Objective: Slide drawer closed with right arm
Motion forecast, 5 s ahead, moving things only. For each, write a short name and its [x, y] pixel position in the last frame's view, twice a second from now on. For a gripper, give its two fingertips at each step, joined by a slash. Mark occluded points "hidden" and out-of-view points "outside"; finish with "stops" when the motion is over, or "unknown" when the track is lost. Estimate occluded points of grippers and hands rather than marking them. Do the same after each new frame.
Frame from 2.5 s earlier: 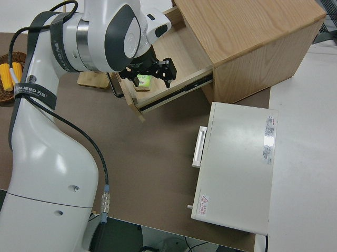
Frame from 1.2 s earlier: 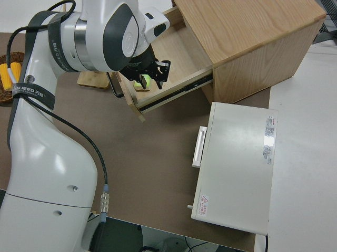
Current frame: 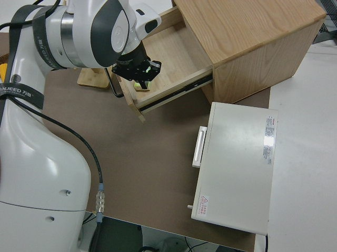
wooden drawer with black handle: [157, 62] [157, 62] [157, 62] [157, 62] [157, 62] [157, 62] [159, 61] [161, 60] [164, 58] [177, 53] [191, 46]
green tissue pack: [143, 79] [143, 79] [143, 79] [143, 79] [143, 79] [143, 79] [145, 78] [147, 77] [150, 76] [162, 70] [175, 64]
black robot gripper: [144, 89]/[146, 89] [125, 89]/[127, 89] [106, 90]/[108, 89] [90, 93]/[93, 92] [87, 94]/[90, 92] [88, 95]/[92, 92] [95, 94]/[99, 91] [104, 92]/[108, 90] [114, 90]/[118, 88] [127, 84]/[131, 82] [142, 79]/[145, 77]

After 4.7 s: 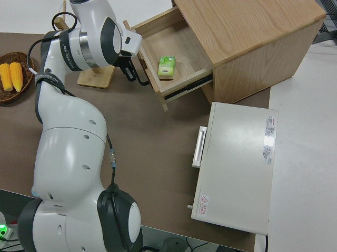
wooden drawer with black handle: [182, 50] [195, 44] [209, 38] [219, 33] [224, 31] [229, 29] stops
green tissue pack: [166, 68] [180, 61] [193, 55] [202, 51] hidden hidden hidden hidden hidden hidden hidden
black robot gripper: [132, 81]/[135, 79] [147, 78]/[151, 76] [162, 75]/[166, 73] [173, 73]/[177, 71] [177, 73]/[180, 71] [180, 72]/[184, 71] [170, 73]/[173, 71] [159, 73]/[162, 71] [154, 76]/[157, 75] [148, 80]/[151, 79] [153, 86]/[155, 86]

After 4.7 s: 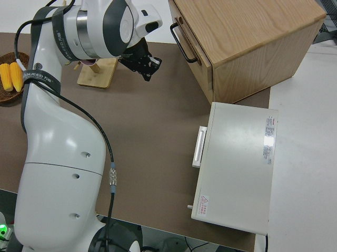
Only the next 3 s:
black robot gripper: [146, 81]/[149, 80] [156, 89]/[158, 89] [156, 89]/[159, 89] [154, 88]/[157, 88] [153, 87]/[155, 87] [144, 85]/[162, 87] [137, 82]/[167, 86]

